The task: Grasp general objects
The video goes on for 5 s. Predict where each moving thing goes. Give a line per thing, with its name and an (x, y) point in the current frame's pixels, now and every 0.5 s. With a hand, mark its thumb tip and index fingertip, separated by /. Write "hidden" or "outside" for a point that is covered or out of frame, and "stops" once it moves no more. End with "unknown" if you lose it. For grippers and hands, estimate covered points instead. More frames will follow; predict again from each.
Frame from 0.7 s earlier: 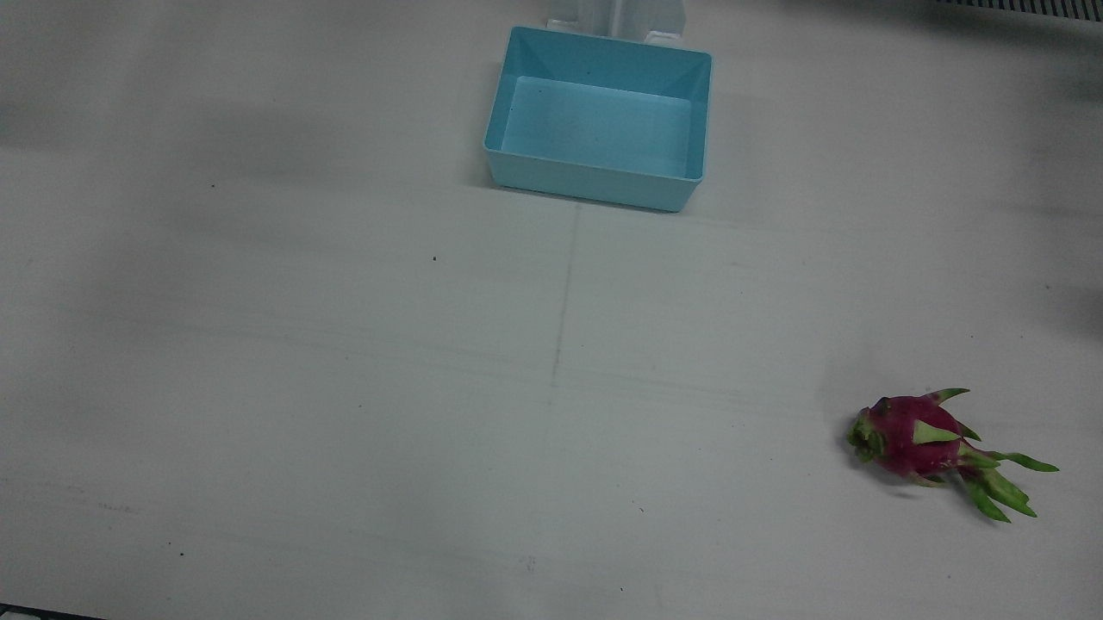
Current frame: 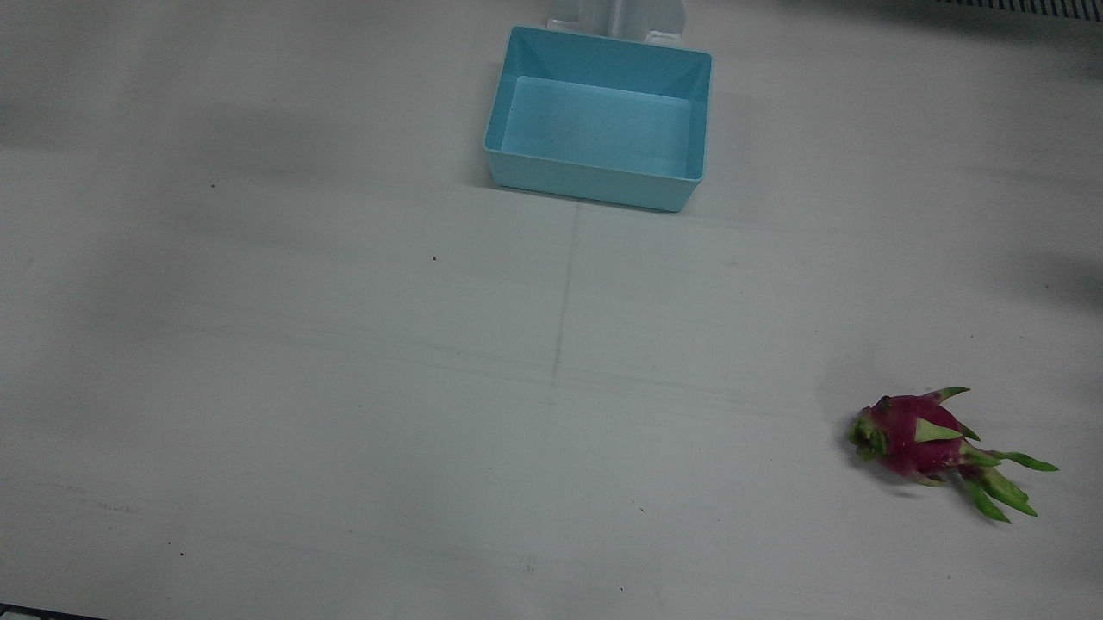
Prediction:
dragon fruit: (931, 446) (931, 446) (931, 446) (931, 446) (931, 446) (931, 447) (931, 448) (931, 448) (931, 448) (937, 433) (943, 418)
five-fingered robot hand: outside outside outside (931, 406)/(893, 436) (929, 412)/(889, 448) (913, 413)/(874, 453) (894, 412)/(858, 453) (891, 412)/(857, 453) (890, 412)/(857, 453) (895, 396)/(863, 434) (900, 381)/(869, 414)

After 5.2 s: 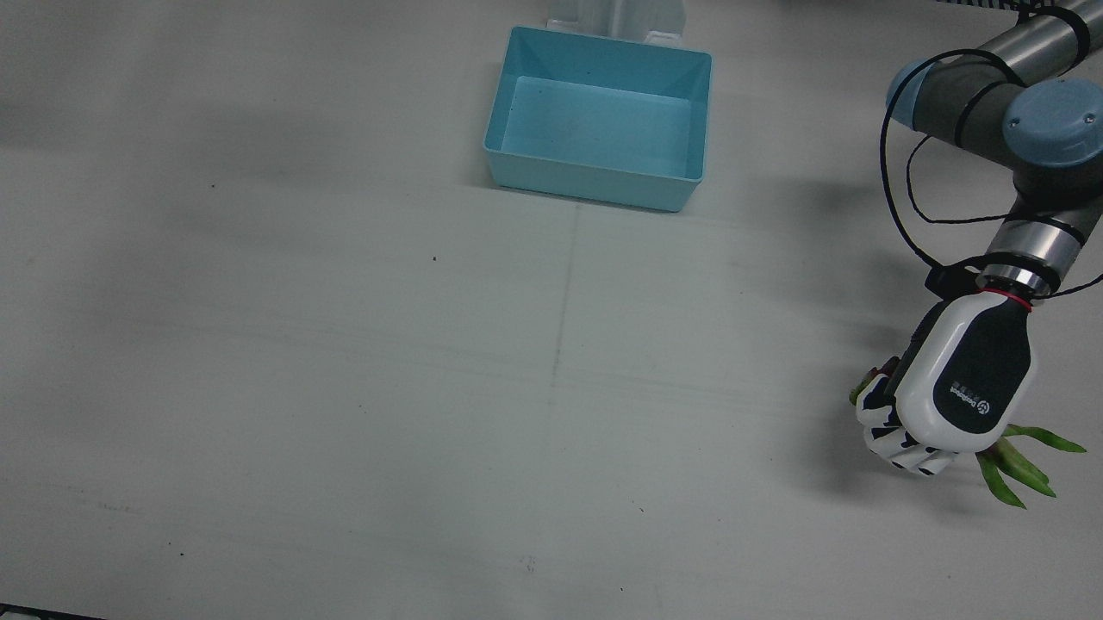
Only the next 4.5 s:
dragon fruit: (944, 413) (837, 312) (730, 209) (625, 106) (566, 47) (576, 51) (586, 56) (593, 68) (597, 88) (607, 111)
five-fingered robot hand: (901, 375)/(870, 408) (808, 257)/(766, 281) (713, 154)/(667, 170) (618, 62)/(571, 70) (565, 8)/(515, 9) (577, 11)/(519, 5) (589, 14)/(522, 2) (603, 17)/(531, 0) (622, 23)/(549, 1) (659, 49)/(600, 11)

